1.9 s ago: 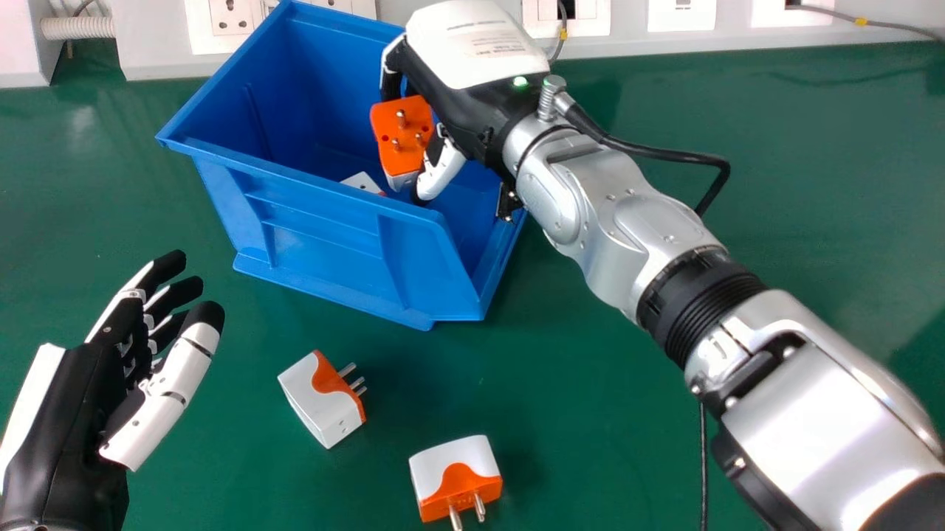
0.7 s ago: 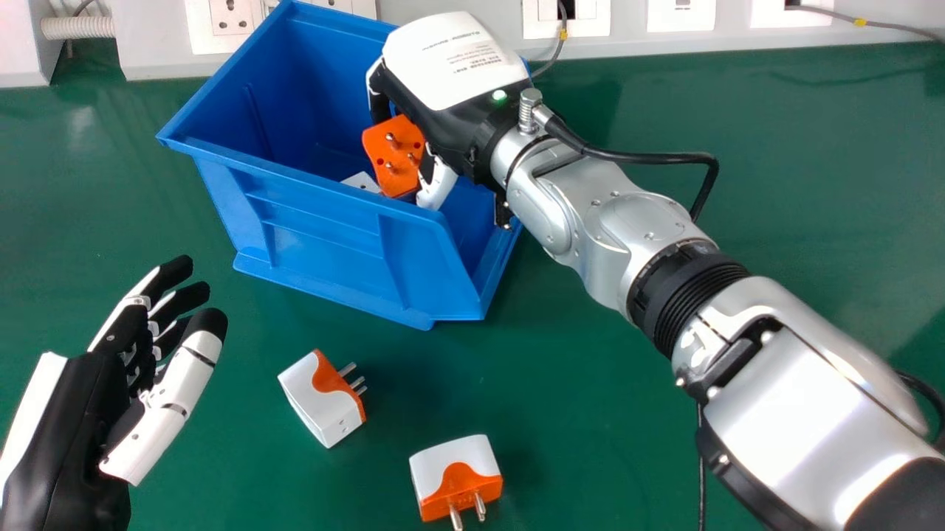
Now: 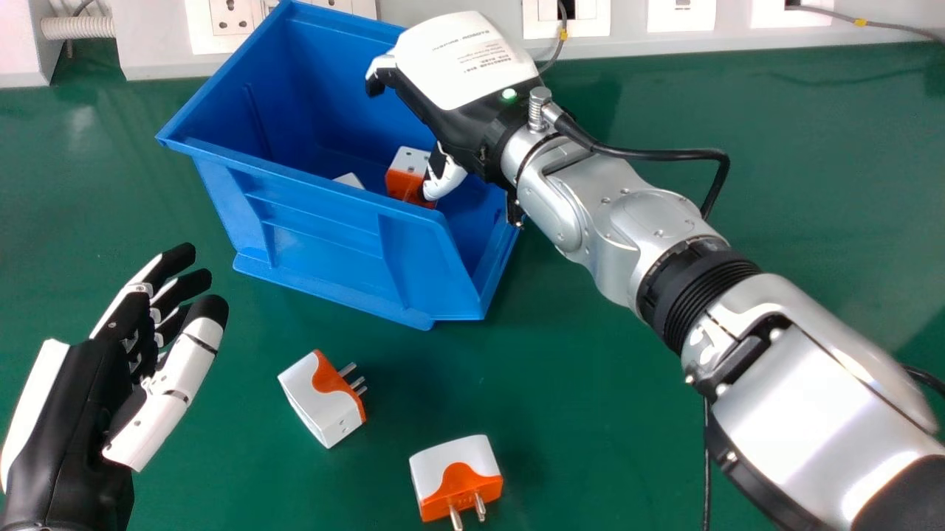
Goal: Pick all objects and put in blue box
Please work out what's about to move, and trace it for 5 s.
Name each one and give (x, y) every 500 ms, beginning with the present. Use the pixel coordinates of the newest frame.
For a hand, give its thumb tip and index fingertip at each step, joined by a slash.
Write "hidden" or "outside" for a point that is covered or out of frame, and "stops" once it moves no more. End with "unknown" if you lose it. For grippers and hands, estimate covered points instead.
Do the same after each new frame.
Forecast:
left robot hand: (217, 301)/(191, 249) (226, 292)/(199, 242) (231, 282)/(202, 235) (227, 284)/(198, 237) (225, 289)/(195, 242) (224, 293)/(194, 243) (223, 296)/(192, 243) (222, 303)/(192, 251) (217, 306)/(188, 253) (211, 303)/(182, 249) (208, 298)/(180, 244)
right robot hand: (427, 198)/(372, 91) (434, 176)/(378, 52) (461, 119)/(459, 9) (563, 136)/(603, 0) (624, 275)/(682, 99) (602, 384)/(664, 212) (562, 480)/(627, 323) (507, 489)/(575, 342) (472, 509)/(514, 353) (485, 529)/(475, 367) (499, 530)/(452, 388)

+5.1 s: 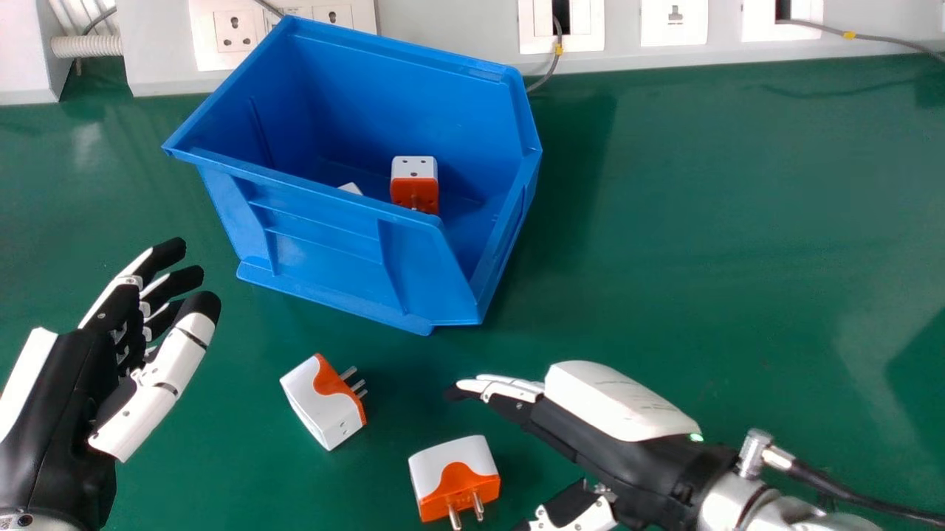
left robot hand: (208, 296)/(180, 243) (209, 288)/(183, 236) (212, 278)/(185, 227) (213, 271)/(186, 222) (211, 270)/(185, 221) (212, 269)/(186, 220) (215, 267)/(188, 219) (217, 265)/(190, 216) (219, 258)/(193, 211) stops
right robot hand: (499, 530)/(447, 394) (474, 530)/(429, 400) (470, 530)/(420, 405) (486, 530)/(428, 419) (493, 530)/(428, 424) (486, 530)/(426, 417) (478, 530)/(420, 410) (476, 530)/(418, 410) (474, 530)/(417, 413) (477, 530)/(417, 422) (477, 530)/(415, 430)

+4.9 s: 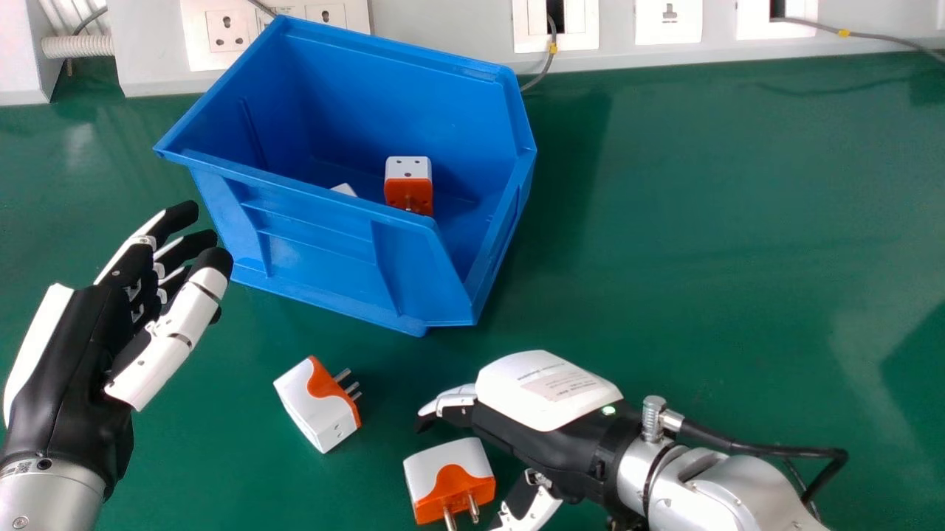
white and orange plug adapter: (455, 479) (455, 479) (455, 479) (446, 488) (454, 493) (462, 498) (470, 503) (481, 482) stops
right robot hand: (478, 530)/(416, 429) (472, 530)/(412, 431) (470, 530)/(405, 438) (446, 530)/(369, 471) (443, 530)/(382, 469) (441, 530)/(395, 468) (439, 530)/(408, 466) (439, 491)/(422, 422) (433, 485)/(418, 413) (425, 503)/(408, 428) (447, 512)/(405, 429)

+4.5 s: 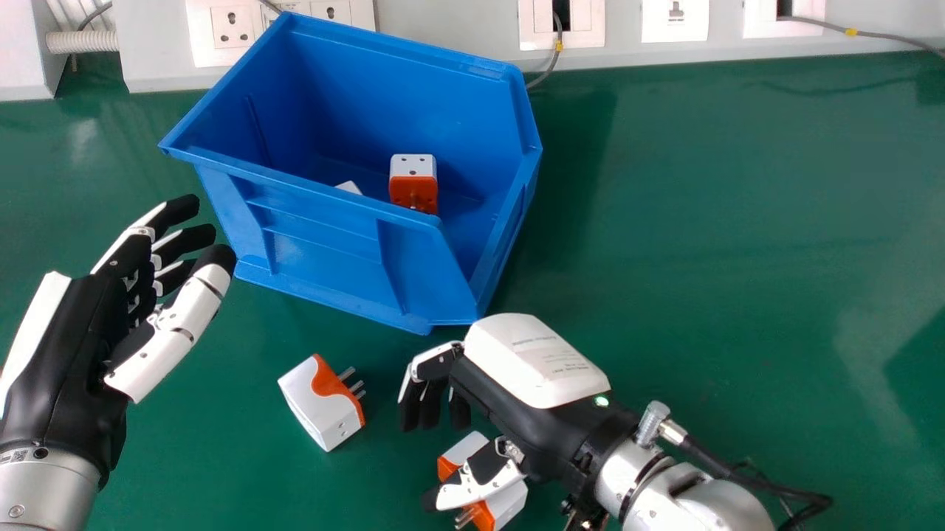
white and orange plug adapter: (481, 482) (481, 482) (481, 482) (481, 482) (481, 482) (481, 482) (481, 482) (485, 475) (490, 465) (492, 457) (492, 448)
right robot hand: (425, 503)/(408, 428) (447, 512)/(405, 429) (470, 522)/(403, 430) (492, 530)/(400, 431) (515, 530)/(403, 452) (525, 530)/(410, 469) (514, 530)/(420, 468) (507, 525)/(434, 460) (501, 518)/(448, 451) (497, 512)/(454, 440) (493, 507)/(455, 428)

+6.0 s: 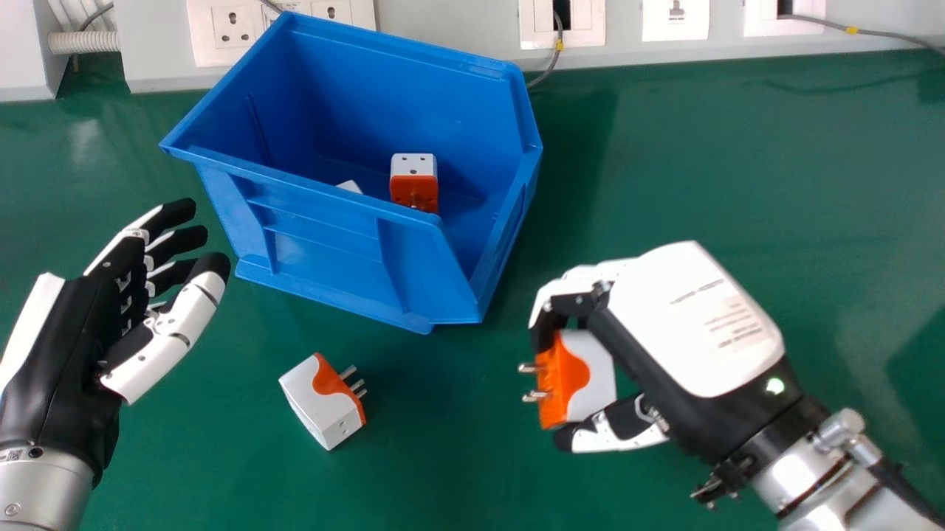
white and orange plug adapter: (413, 181) (413, 181) (413, 181) (413, 181) (413, 181) (413, 181) (413, 181) (413, 181) (393, 173) (356, 159) (343, 158)
white and orange plug adapter: (573, 378) (613, 263) (600, 167) (554, 130) (516, 126) (479, 127) (448, 146) (434, 152) (433, 173) (424, 199) (424, 199)
left robot hand: (219, 258)/(192, 205) (220, 279)/(193, 221) (226, 288)/(198, 229) (229, 295)/(201, 235) (233, 300)/(205, 239) (236, 304)/(208, 243) (238, 307)/(212, 247) (246, 313)/(219, 253) (249, 313)/(222, 252) stops
right robot hand: (558, 440)/(542, 348) (589, 322)/(586, 229) (573, 227)/(571, 133) (534, 187)/(515, 94) (505, 180)/(474, 95) (475, 178)/(436, 101) (445, 193)/(406, 122) (433, 198)/(393, 126) (449, 199)/(396, 108) (466, 196)/(388, 62) (466, 190)/(377, 25)

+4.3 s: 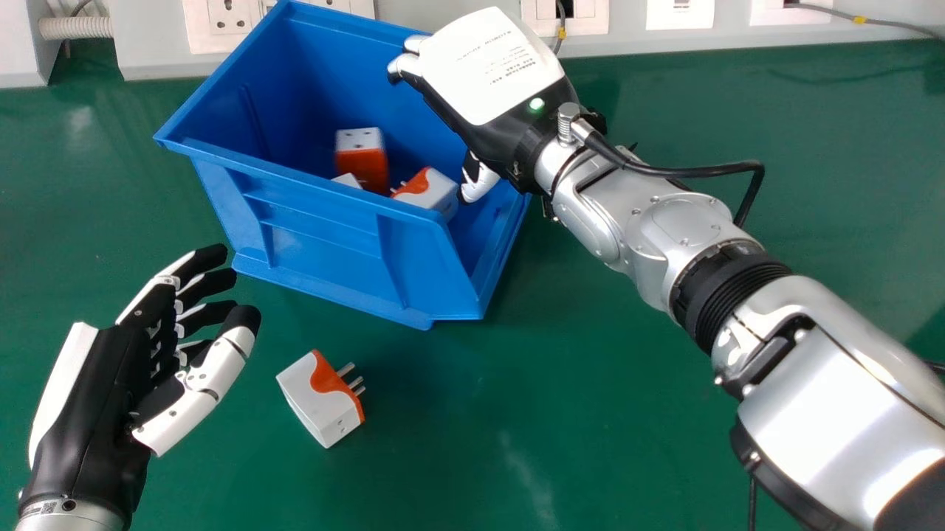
white and orange plug adapter: (362, 159) (348, 159) (335, 158) stops
left robot hand: (251, 311)/(223, 249) (254, 311)/(227, 250) (257, 311)/(230, 251) (257, 310)/(229, 249) (254, 307)/(226, 246) (258, 305)/(229, 245) (241, 315)/(214, 253) (201, 333)/(176, 271) (177, 348)/(150, 282) (175, 355)/(146, 288) (185, 357)/(156, 288)
right robot hand: (467, 198)/(393, 77) (466, 192)/(382, 40) (465, 187)/(371, 3) (464, 161)/(396, 0) (515, 158)/(495, 0) (585, 251)/(608, 0) (558, 344)/(629, 112) (509, 437)/(558, 249) (455, 503)/(480, 332) (406, 529)/(415, 372) (351, 525)/(345, 363)

